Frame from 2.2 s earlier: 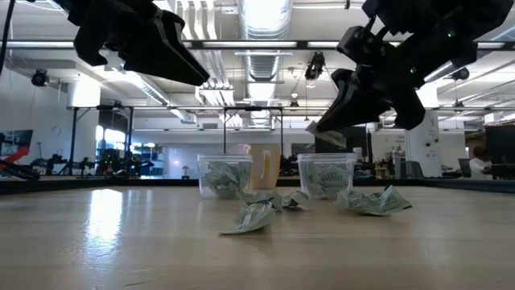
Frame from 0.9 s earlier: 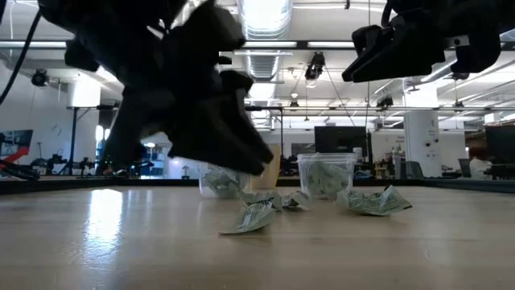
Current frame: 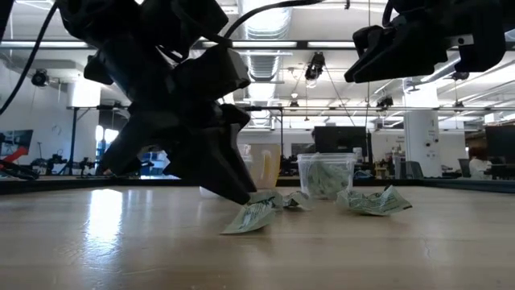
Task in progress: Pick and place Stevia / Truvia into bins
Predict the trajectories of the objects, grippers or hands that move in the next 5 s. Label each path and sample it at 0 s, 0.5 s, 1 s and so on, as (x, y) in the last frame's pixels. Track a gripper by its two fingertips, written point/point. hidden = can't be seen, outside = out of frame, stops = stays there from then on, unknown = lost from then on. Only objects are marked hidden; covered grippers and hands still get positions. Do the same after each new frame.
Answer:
green sweetener packet: (263, 201) (266, 180) (246, 152) (230, 149) (224, 170) stops
green sweetener packet: (381, 201) (381, 201) (381, 201) (381, 201) (381, 201) (381, 201) (378, 201) (365, 201) (361, 202) (358, 202) (348, 181)
robot's left gripper: (251, 198)/(246, 202) (253, 182)/(253, 182) (231, 126)/(231, 126) (220, 137)/(220, 137) (218, 132)/(219, 140) (217, 120)/(217, 128) (216, 121)/(216, 129) stops
robot's right gripper: (354, 80)/(348, 79) (355, 83)/(350, 83) (356, 84)/(350, 83) (355, 83)/(350, 83) (361, 80)/(354, 81) (391, 152)/(380, 152) (390, 189)/(380, 188) (388, 190)/(373, 189) (391, 197)/(361, 194) (380, 194)/(358, 191) (374, 195)/(367, 193)

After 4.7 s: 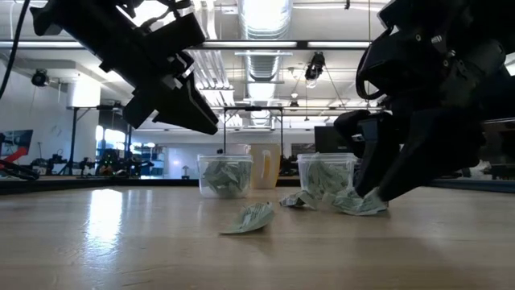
green sweetener packet: (356, 202) (342, 167) (327, 132) (327, 145) (327, 158) (327, 168) stops
green sweetener packet: (249, 219) (249, 219) (249, 219) (249, 219) (249, 219) (249, 219) (249, 219) (249, 219) (249, 219) (247, 217) (242, 209)
robot's left gripper: (215, 123)/(214, 130) (215, 123)/(214, 131) (215, 123)/(214, 131) (215, 122)/(214, 131) (215, 122)/(215, 130) (218, 124)/(217, 131) (261, 130)/(253, 138) (285, 159)/(277, 170) (257, 183)/(240, 189) (263, 214)/(243, 221) (255, 218)/(249, 221)
robot's right gripper: (379, 195)/(362, 193) (370, 194)/(370, 194) (348, 128)/(348, 128) (328, 124)/(328, 124) (331, 140)/(331, 140) (332, 140)/(330, 136) (342, 118)/(337, 114) (372, 76)/(364, 75) (388, 69)/(378, 69) stops

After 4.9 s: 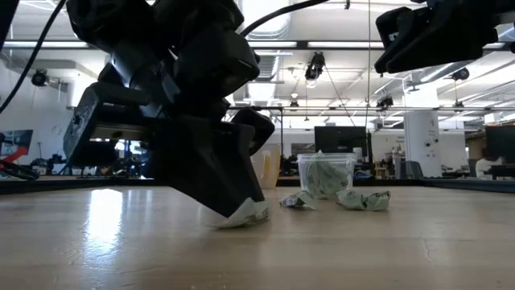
green sweetener packet: (244, 214) (237, 196) (209, 116) (167, 53) (176, 56) (213, 103) (237, 139) (232, 153) (227, 167) stops
robot's left gripper: (259, 217)/(245, 222) (247, 204)/(246, 204) (216, 115)/(216, 115) (169, 56)/(169, 56) (185, 55)/(185, 55) (230, 119)/(230, 119) (232, 139)/(232, 139) (227, 139)/(226, 145) (217, 139)/(213, 143) (225, 126)/(222, 130) (220, 110)/(216, 113)
robot's right gripper: (387, 70)/(379, 70) (388, 72)/(379, 72) (390, 80)/(383, 80) (379, 60)/(373, 61) (381, 64)/(375, 65) (381, 64)/(375, 65) (382, 65)/(376, 66) (391, 82)/(379, 84) (393, 85)/(380, 87) (396, 100)/(385, 101) (382, 158)/(369, 153)

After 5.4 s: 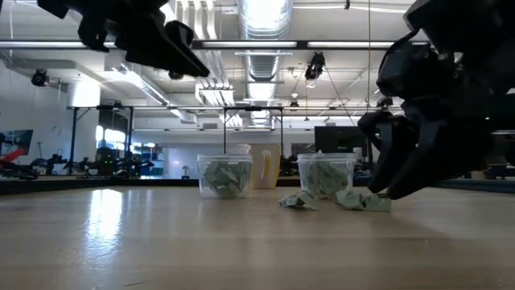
green sweetener packet: (325, 172) (325, 172) (325, 172) (325, 172) (325, 172) (325, 172) (325, 172) (325, 172) (325, 172) (323, 172) (313, 172)
green sweetener packet: (327, 168) (327, 168) (327, 168) (327, 168) (327, 168) (327, 168) (327, 168) (327, 168) (327, 168) (325, 169) (315, 170)
green sweetener packet: (377, 202) (379, 204) (364, 171) (345, 129) (337, 129) (332, 139) (328, 150) (328, 161) (328, 163) (327, 163) (318, 167)
clear plastic bin: (327, 176) (327, 176) (327, 176) (327, 176) (327, 176) (327, 176) (327, 176) (327, 176) (327, 176) (325, 176) (314, 176)
robot's left gripper: (207, 77)/(200, 77) (202, 69)/(194, 68) stops
robot's right gripper: (386, 192)/(371, 188) (393, 204)/(381, 202) (386, 187)/(386, 187) (352, 128)/(352, 128) (342, 136)/(342, 136) (336, 138)/(336, 138) (337, 140)/(336, 138) (339, 144)/(336, 139) (350, 141)/(341, 141) (354, 183)/(338, 181) (356, 192)/(340, 189)

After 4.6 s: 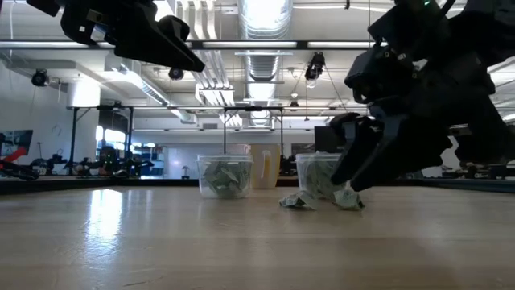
green sweetener packet: (323, 172) (311, 172) stops
green sweetener packet: (324, 169) (313, 171) stops
green sweetener packet: (326, 164) (315, 168) stops
green sweetener packet: (348, 200) (349, 200) (349, 200) (351, 203) (353, 195) (347, 173) (336, 143) (325, 121) (313, 134) (309, 160) (308, 167)
clear plastic bin: (324, 176) (311, 176) stops
robot's left gripper: (201, 69)/(193, 68) (201, 70)/(193, 69) (201, 70)/(193, 70) (201, 70)/(193, 70) (201, 70)/(193, 70) (201, 70)/(193, 70) (203, 75)/(195, 75) (206, 78)/(198, 79) stops
robot's right gripper: (353, 187)/(336, 183) (355, 190)/(340, 187) (355, 189)/(342, 188) (359, 204)/(347, 201) (354, 201)/(351, 201) (347, 162)/(345, 162) (325, 108)/(324, 107) (319, 120)/(319, 119) (312, 138)/(312, 137) (312, 138)/(312, 137) (312, 136)/(312, 132)

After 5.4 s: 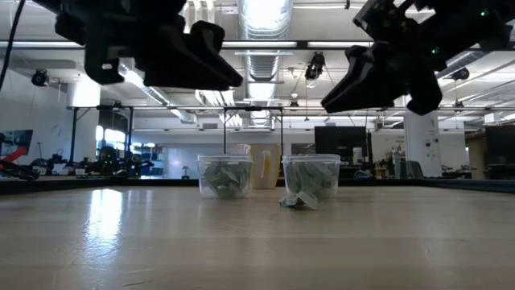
green sweetener packet: (299, 201) (299, 201) (299, 201) (299, 201) (296, 201) (291, 202) (287, 202) (282, 135) (242, 120) (232, 132) (229, 138)
robot's left gripper: (239, 85)/(229, 89) (291, 153)/(281, 163) (299, 182)/(289, 192) (304, 181)/(295, 191) (307, 192)/(298, 202) (298, 201)/(290, 209) (289, 207)/(288, 207) (286, 140)/(286, 141) (244, 124)/(243, 124) (232, 137)/(232, 138) (230, 141)/(230, 141)
robot's right gripper: (325, 111)/(322, 108) (362, 96)/(359, 95) (370, 89)/(366, 89) (371, 92)/(368, 92) stops

